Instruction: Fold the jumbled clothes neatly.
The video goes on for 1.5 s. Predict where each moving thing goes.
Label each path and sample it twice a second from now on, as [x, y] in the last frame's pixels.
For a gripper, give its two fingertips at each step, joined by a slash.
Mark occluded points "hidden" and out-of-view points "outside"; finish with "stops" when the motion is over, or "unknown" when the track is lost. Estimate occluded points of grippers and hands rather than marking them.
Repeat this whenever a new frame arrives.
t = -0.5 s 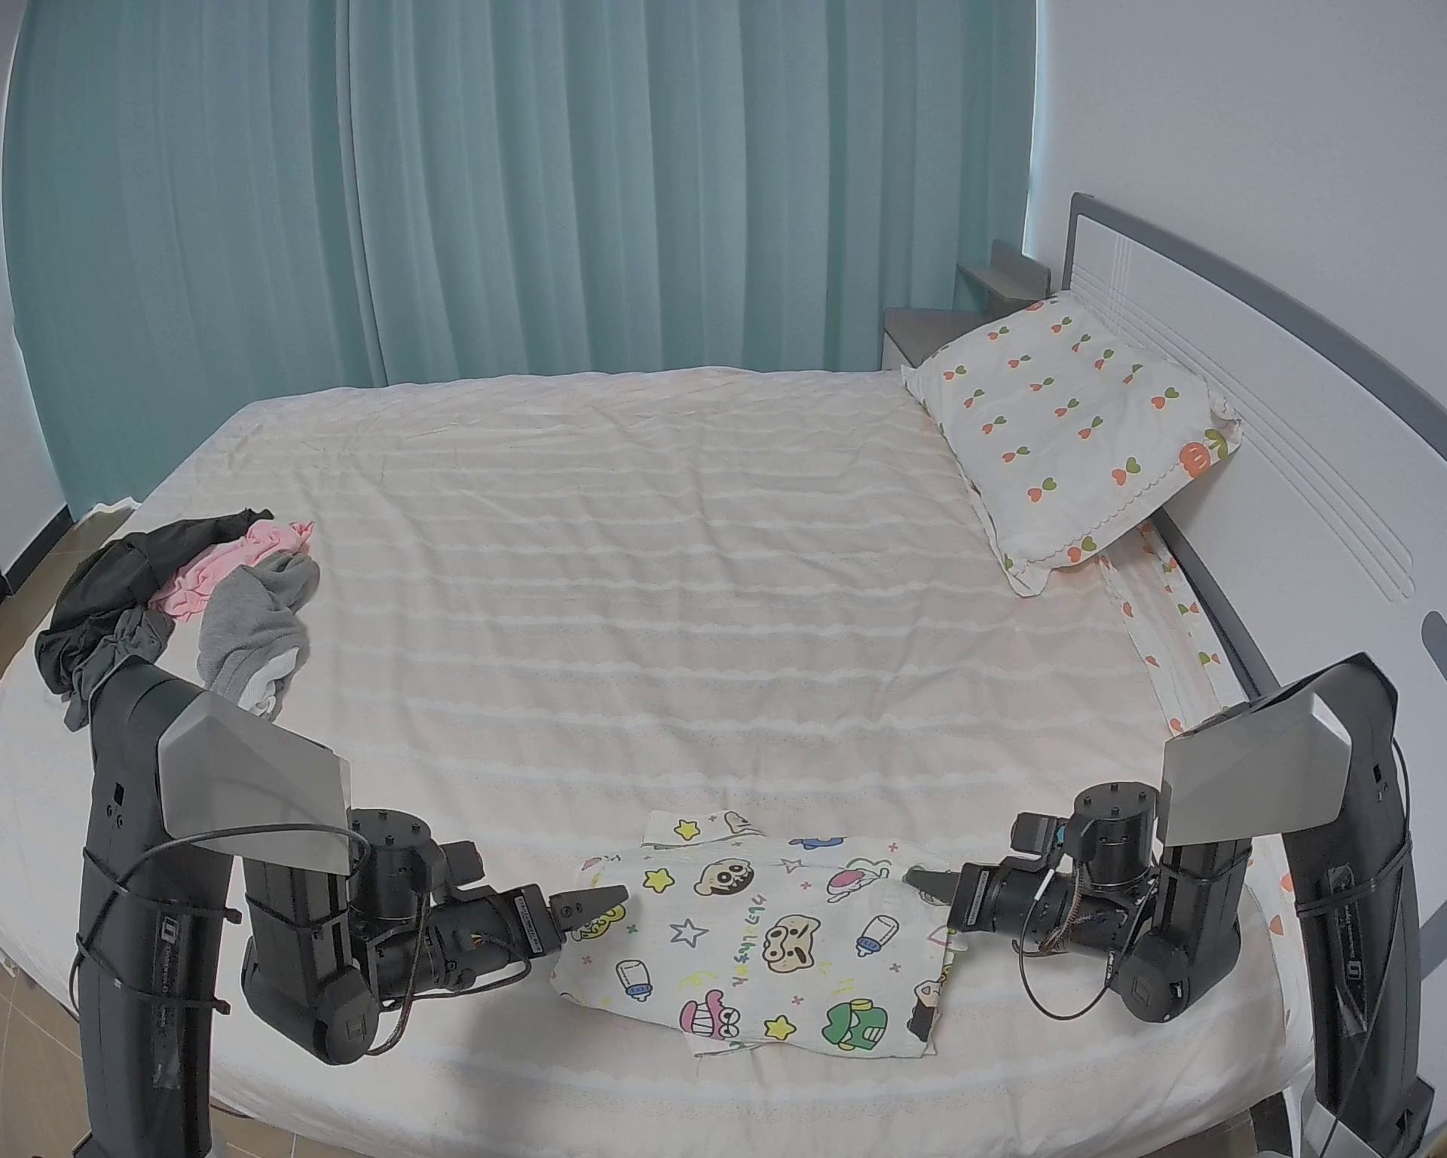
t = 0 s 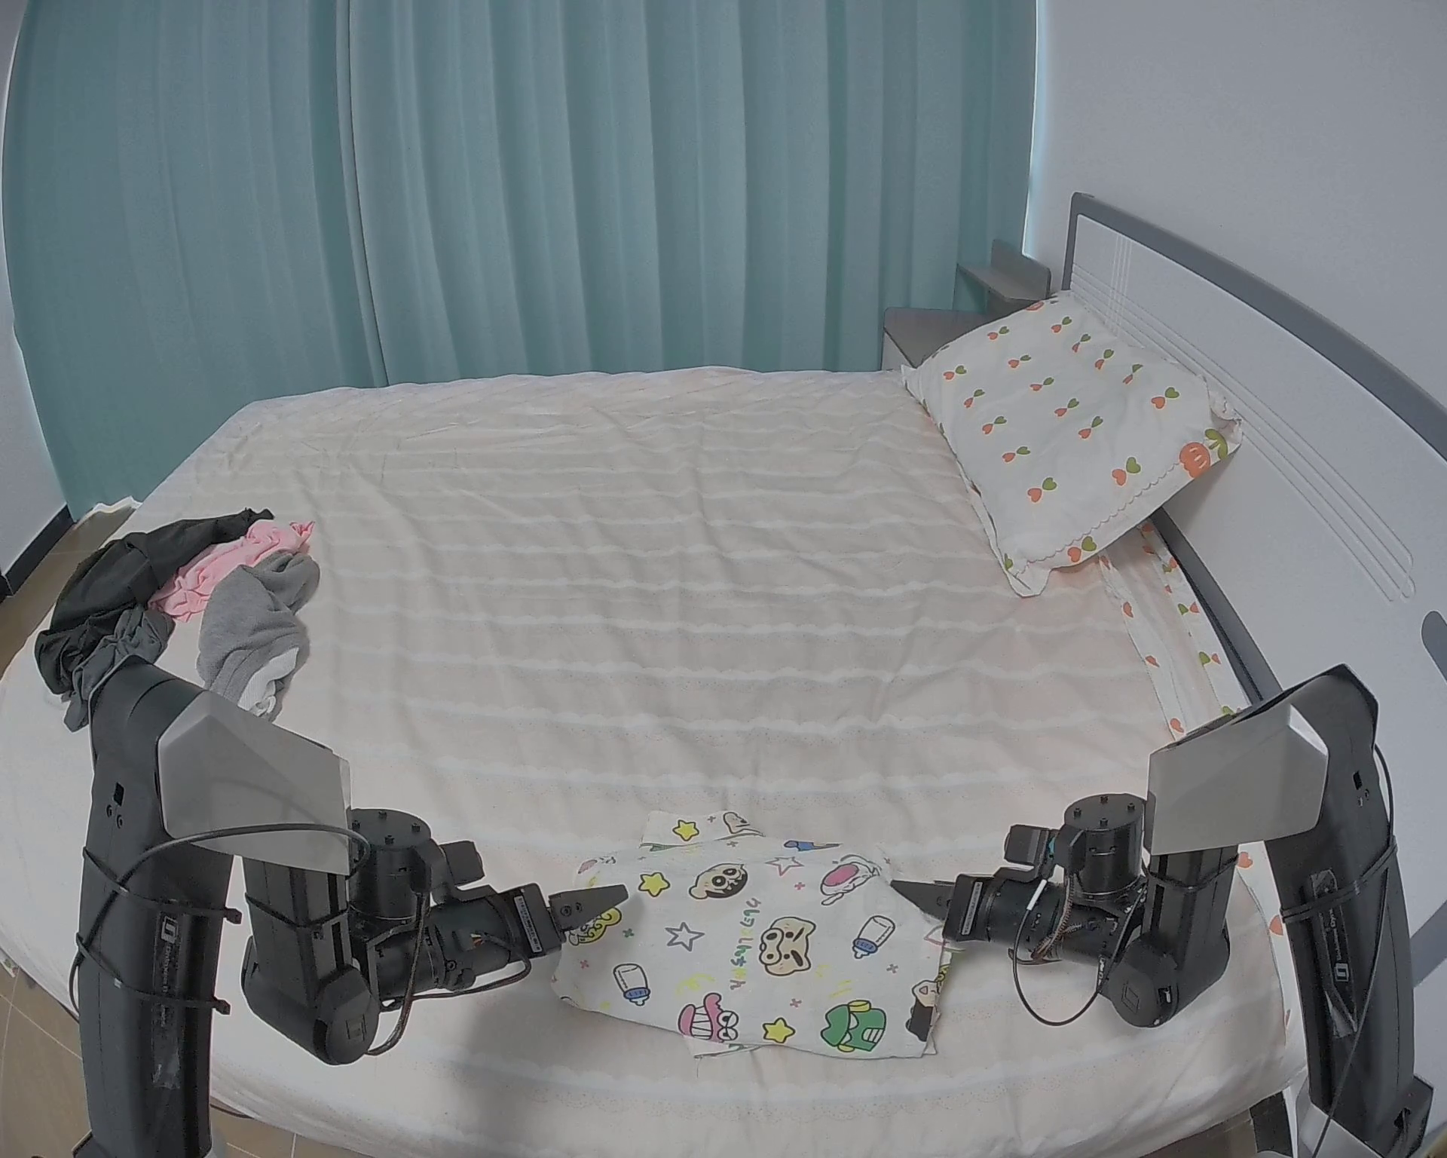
robot's left gripper: [549, 911]/[620, 890] [485, 825]/[553, 794] [323, 698]/[394, 662] [116, 746]/[192, 731]
robot's right gripper: [890, 881]/[932, 883] [935, 732]/[1011, 746] [1093, 668]/[1172, 674] [1280, 744]/[1349, 737]

